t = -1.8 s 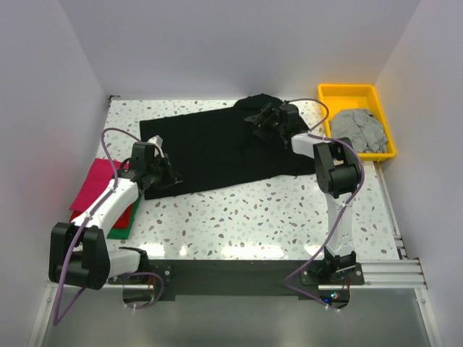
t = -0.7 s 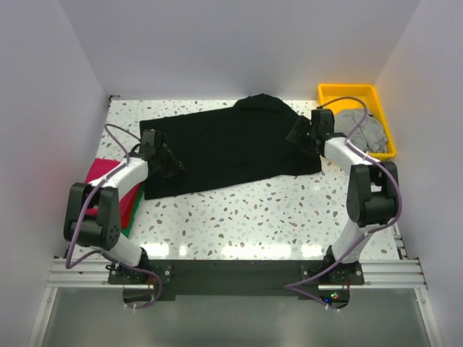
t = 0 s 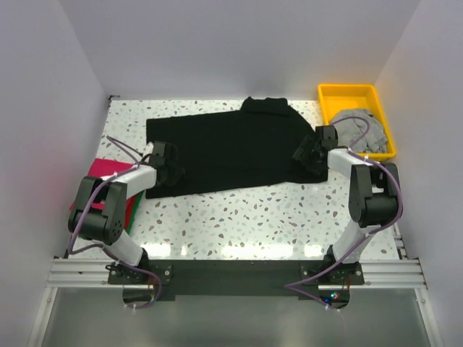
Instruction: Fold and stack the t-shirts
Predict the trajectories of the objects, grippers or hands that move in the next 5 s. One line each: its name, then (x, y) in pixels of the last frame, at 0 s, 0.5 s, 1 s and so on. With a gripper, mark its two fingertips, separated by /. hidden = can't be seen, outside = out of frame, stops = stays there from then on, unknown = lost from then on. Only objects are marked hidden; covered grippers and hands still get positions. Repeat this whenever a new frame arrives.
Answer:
black t-shirt: (234, 150) (238, 162) (239, 173) stops
robot's left gripper: (179, 178)/(182, 175) (176, 192)/(179, 189) (171, 203)/(175, 199) (173, 155)/(180, 149) (164, 136)/(174, 130) (153, 134)/(161, 130) (154, 135)/(159, 133) (156, 134)/(157, 134) stops
robot's right gripper: (294, 160)/(307, 169) (299, 182)/(311, 191) (303, 200)/(316, 210) (298, 155)/(313, 164) (288, 119)/(301, 125) (282, 111)/(294, 116) (280, 109)/(292, 114) (282, 111)/(294, 114) (274, 114)/(285, 114) (279, 114)/(281, 114) (288, 113)/(288, 113)

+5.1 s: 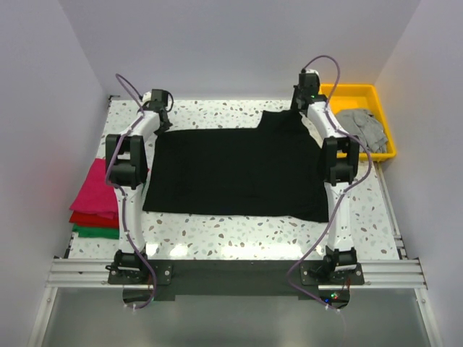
black t-shirt: (239, 169) (241, 163) (242, 161) (242, 166) (243, 172) (244, 175) stops
robot's left gripper: (161, 131)/(161, 131) (165, 120)/(165, 120) (163, 114)/(163, 114) (162, 124)/(162, 124) (161, 138)/(161, 138) (160, 147)/(160, 147) (159, 150)/(159, 150) (159, 158)/(159, 158) (157, 167)/(162, 162) (158, 165)/(165, 158) (165, 170)/(173, 163)
robot's right gripper: (297, 106)/(297, 106) (304, 96)/(304, 96) (307, 106)/(307, 106) (310, 126)/(310, 126) (313, 146)/(313, 146) (314, 157)/(314, 157) (313, 163)/(313, 163) (311, 171)/(311, 171) (308, 177)/(313, 179) (299, 162)/(310, 166) (292, 158)/(304, 162)

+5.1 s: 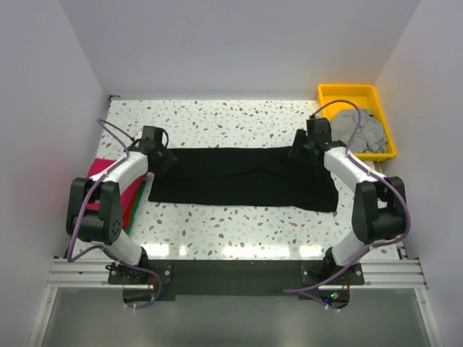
robot's left gripper: (166, 171)/(174, 164) (167, 160)/(176, 154) (163, 158)/(173, 153) (162, 167)/(172, 163) (164, 169)/(174, 164) (165, 170)/(175, 165) (165, 170)/(175, 165) (166, 170)/(176, 165) (167, 171)/(177, 167) (178, 174)/(188, 170) (168, 180)/(178, 172)
robot's right gripper: (291, 155)/(303, 158) (286, 151)/(298, 154) (283, 152)/(290, 154) (285, 159)/(285, 159) (282, 167)/(282, 167) (276, 183)/(276, 183) (266, 187)/(275, 188) (284, 174)/(297, 177) (287, 200)/(298, 203) (283, 176)/(296, 180) (276, 181)/(289, 184)

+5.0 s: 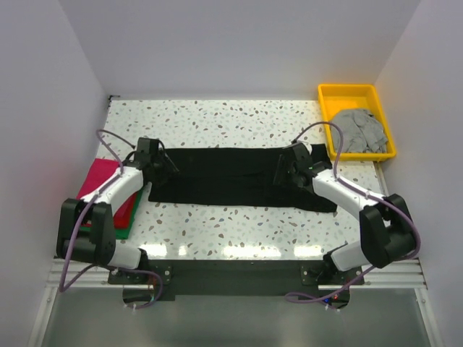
black t-shirt: (245, 177) (244, 177) (240, 179) (230, 184) (229, 180) (230, 180) (232, 179) (236, 170) stops
robot's left gripper: (168, 180)/(178, 172) (187, 184)/(193, 181) (192, 201)/(197, 199) (218, 227)/(223, 227) (240, 207)/(250, 206) (235, 220)/(240, 220) (247, 228)/(249, 228) (263, 215)/(267, 215) (241, 192)/(252, 191) (201, 219)/(212, 218) (201, 227)/(204, 227)
robot's right gripper: (276, 181)/(289, 184) (279, 181)/(292, 185) (274, 171)/(286, 173) (250, 143)/(262, 142) (241, 135)/(258, 133) (250, 132)/(257, 132) (252, 148)/(257, 148) (246, 132)/(256, 132) (253, 123)/(268, 124) (266, 206)/(280, 207) (262, 228)/(274, 226)

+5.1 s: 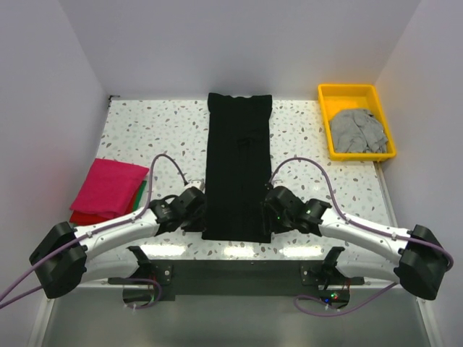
robot's left gripper: (203, 226)/(205, 226) (203, 231)/(206, 231) (206, 232)/(207, 232) (210, 232)/(210, 232) (208, 235)/(208, 235) (205, 238)/(206, 238) (205, 242)/(213, 242) (209, 242)/(211, 242) stops
robot's right gripper: (262, 229)/(273, 227) (261, 233)/(272, 231) (262, 236)/(274, 235) (270, 237)/(273, 237) (275, 241)/(278, 241) (273, 240)/(280, 239) (266, 237)/(274, 236) (262, 241)/(270, 239) (265, 240)/(268, 239) (262, 240)/(270, 238) (260, 240)/(267, 239)

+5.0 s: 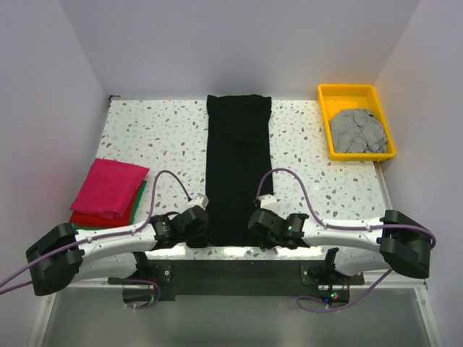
robot's left gripper: (211, 243)/(212, 243) (212, 243)/(213, 243) (212, 243)/(213, 243) (212, 243)/(213, 243) (212, 243)/(213, 243) (212, 243)/(212, 243) (212, 243)/(212, 243) (211, 243)/(212, 243) (211, 244)/(212, 243) (210, 244)/(211, 244) (201, 249)/(204, 248)
robot's right gripper: (260, 241)/(267, 239) (265, 240)/(269, 239) (264, 242)/(271, 240) (262, 241)/(267, 240) (265, 240)/(267, 240) (266, 243)/(271, 241) (263, 241)/(267, 240) (265, 241)/(266, 240) (269, 242)/(269, 242) (272, 243)/(273, 243) (271, 242)/(283, 240)

